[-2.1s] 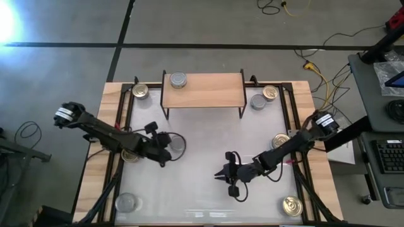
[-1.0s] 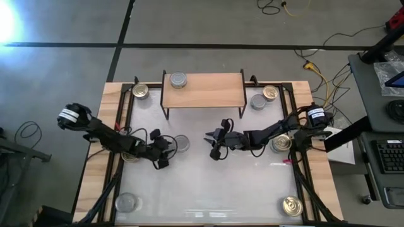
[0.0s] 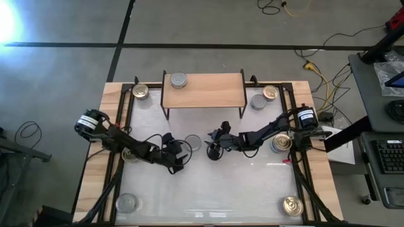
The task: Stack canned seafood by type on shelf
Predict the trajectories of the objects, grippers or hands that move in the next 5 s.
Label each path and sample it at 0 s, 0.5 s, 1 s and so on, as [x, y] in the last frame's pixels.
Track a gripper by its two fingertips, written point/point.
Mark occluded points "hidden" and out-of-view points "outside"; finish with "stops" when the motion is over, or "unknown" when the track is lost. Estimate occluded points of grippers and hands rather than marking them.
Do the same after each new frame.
silver can: [193, 143] [194, 143] [199, 145] [202, 147] [203, 148] [203, 148] [203, 148] [203, 148] [196, 139] [185, 124] [179, 101]
robot's left gripper: [183, 145]/[187, 156] [187, 142]/[192, 155] [193, 142]/[199, 155] [198, 143]/[204, 157] [198, 143]/[204, 156] [198, 143]/[206, 156] [199, 142]/[207, 155] [200, 142]/[207, 154] [194, 138]/[202, 149] [183, 126]/[189, 139] [174, 96]/[180, 110]
robot's right gripper: [204, 141]/[207, 135] [205, 132]/[209, 126] [203, 137]/[207, 131] [203, 138]/[207, 132] [207, 139]/[211, 133] [210, 144]/[213, 137] [209, 145]/[212, 137] [210, 146]/[213, 139] [211, 147]/[214, 140] [207, 145]/[209, 138] [206, 148]/[208, 141]

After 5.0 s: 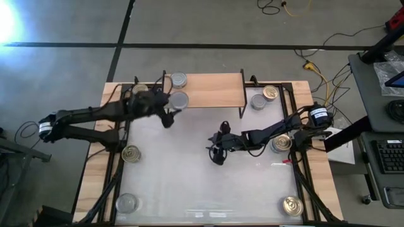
robot's left gripper: [174, 96]/[180, 110] [172, 89]/[179, 103] [169, 88]/[177, 102] [173, 91]/[180, 105] [171, 89]/[179, 103] [171, 89]/[179, 102] [170, 90]/[179, 102] [171, 92]/[179, 105] [170, 91]/[178, 105] [171, 86]/[180, 100] [172, 82]/[181, 95]

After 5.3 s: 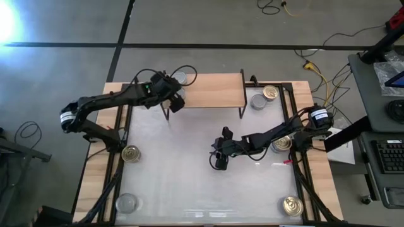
gold-lidded can: [282, 143] [282, 143] [282, 143] hidden hidden hidden hidden [247, 149] stops
silver can: [278, 145] [278, 145] [278, 145] hidden hidden hidden hidden [246, 151] stops
robot's left gripper: [171, 82]/[179, 95] [171, 81]/[180, 94] [179, 95]/[186, 110] [182, 141]/[181, 159] [188, 142]/[190, 159] [197, 146]/[199, 164] stops
robot's right gripper: [210, 153]/[211, 147] [210, 152]/[211, 147] [219, 136]/[221, 130] [248, 145]/[249, 143] [279, 138]/[279, 138] [280, 142]/[280, 142] [249, 149]/[249, 149] [253, 149]/[253, 149] [263, 145]/[263, 144] [262, 146]/[268, 137] [251, 148]/[259, 143]

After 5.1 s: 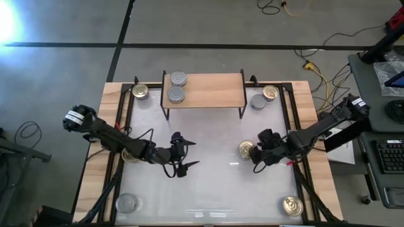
gold-lidded can: [247, 149] [238, 155] [236, 156] [234, 164] [234, 165] [234, 165] [233, 163] [230, 161] [228, 160] [216, 161] [203, 163]
silver can: [246, 151] [237, 157] [234, 158] [233, 166] [233, 166] [233, 166] [231, 164] stops
robot's left gripper: [196, 145]/[199, 161] [207, 150]/[211, 166] [217, 144]/[224, 158] [221, 143]/[227, 157] [217, 144]/[222, 158] [217, 149]/[221, 165] [221, 152]/[223, 168] [227, 152]/[228, 168] [225, 153]/[226, 169] [212, 154]/[213, 170] [198, 156]/[201, 171]
robot's right gripper: [250, 150]/[257, 145] [242, 157]/[245, 153] [241, 157]/[244, 152] [237, 159]/[239, 154] [239, 162]/[241, 153] [247, 173]/[249, 159] [240, 172]/[242, 158] [236, 168]/[238, 156] [232, 167]/[234, 155] [219, 166]/[221, 154] [210, 168]/[211, 156]

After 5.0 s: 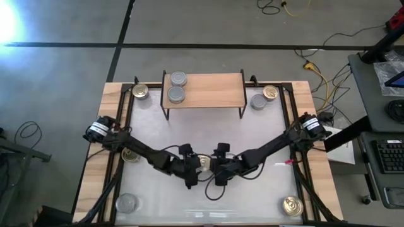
gold-lidded can: [203, 163] [202, 160] [202, 160] [202, 160] [203, 158] [205, 156] [206, 153] stops
silver can: [230, 162] [230, 162] [230, 162] [229, 168] [230, 175] [234, 179] [235, 182] [235, 182] [235, 182] [231, 179] [216, 165]
robot's left gripper: [198, 156]/[201, 171] [183, 147]/[189, 161] [182, 156]/[190, 170] [206, 181]/[212, 196] [210, 178]/[216, 193] [217, 174]/[220, 191] [222, 172]/[224, 189] [229, 174]/[231, 191] [233, 174]/[235, 192] [234, 174]/[236, 191] [226, 170]/[229, 186]
robot's right gripper: [210, 168]/[211, 156] [219, 167]/[219, 155] [233, 169]/[234, 158] [230, 179]/[231, 169] [236, 193]/[234, 181] [242, 190]/[241, 176] [242, 191]/[241, 178] [246, 182]/[247, 169] [241, 181]/[242, 168] [240, 180]/[241, 167] [237, 179]/[237, 166]

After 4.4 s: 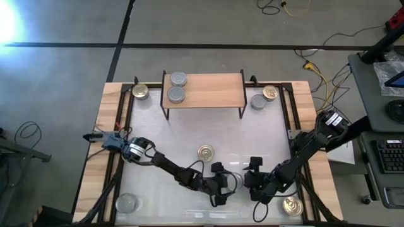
silver can: [234, 182] [219, 168] [204, 154] [180, 102] [175, 82] [176, 76] stops
robot's left gripper: [234, 174]/[236, 192] [229, 172]/[233, 189] [201, 144]/[207, 160] [173, 92]/[184, 105] [166, 75]/[177, 85] [175, 74]/[184, 84] [174, 70]/[180, 81] [172, 69]/[178, 81] [174, 71]/[179, 83] stops
robot's right gripper: [240, 180]/[241, 167] [239, 181]/[239, 168] [231, 177]/[231, 165] [219, 171]/[217, 160] [205, 129]/[205, 120] [192, 87]/[193, 84] [180, 74]/[180, 74] [176, 74]/[176, 74] stops

